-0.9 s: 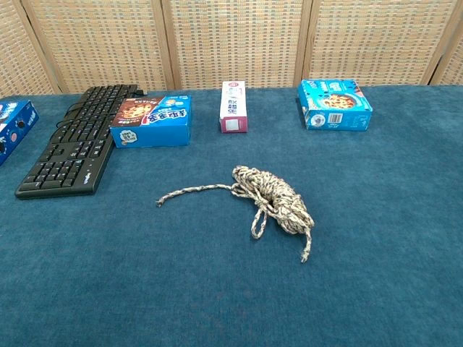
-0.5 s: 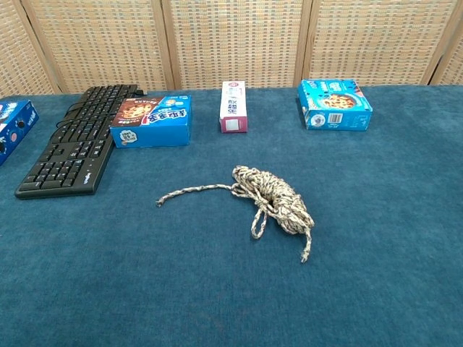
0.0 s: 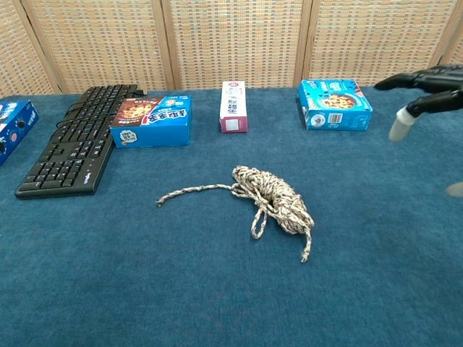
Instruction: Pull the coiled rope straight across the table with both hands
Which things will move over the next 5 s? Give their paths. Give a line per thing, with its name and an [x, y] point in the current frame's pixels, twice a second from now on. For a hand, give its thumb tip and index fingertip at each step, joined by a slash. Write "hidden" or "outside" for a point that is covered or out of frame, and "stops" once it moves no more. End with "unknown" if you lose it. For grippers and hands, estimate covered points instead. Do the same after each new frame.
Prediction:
left robot hand: outside outside outside outside outside outside outside outside [20, 173]/[31, 127] [111, 187]/[125, 159] [155, 197]/[166, 175]
right robot hand: [448, 190]/[394, 139] [364, 230]/[325, 200] [311, 255]/[284, 239] [308, 258]/[288, 245] [309, 259]/[295, 250] [308, 257]/[299, 254] [306, 252]/[301, 251] [321, 231]/[316, 230] [341, 218]/[336, 216] [346, 219]/[340, 218] [342, 225]/[337, 223]

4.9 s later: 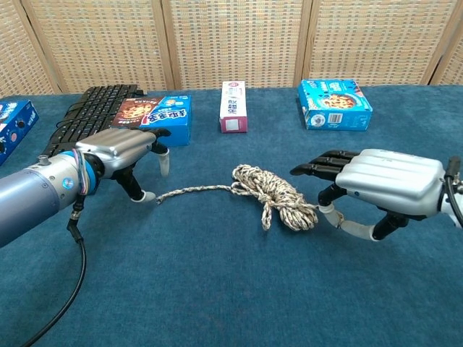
coiled beige speckled rope: [271, 196] [271, 196] [271, 197] [271, 197] [271, 197] [271, 196] [272, 196] [273, 195] [271, 189] [271, 176] [277, 181]
left robot hand: [153, 196]/[165, 173] [159, 202]/[171, 181] [165, 206]/[176, 187] [169, 206]/[178, 188] [166, 200]/[174, 185] [167, 197]/[171, 190] [167, 197]/[170, 191] [162, 187]/[165, 181] [132, 156]/[135, 151] [82, 135]/[84, 129] [65, 133]/[67, 128]
right robot hand: [342, 225]/[337, 223] [341, 225]/[336, 224] [340, 225]/[335, 224] [341, 224]/[336, 223] [340, 227]/[336, 226] [342, 227]/[338, 226] [343, 225]/[338, 224] [348, 217]/[343, 215] [386, 196]/[381, 194] [459, 178]/[453, 176] [462, 179]/[461, 176]

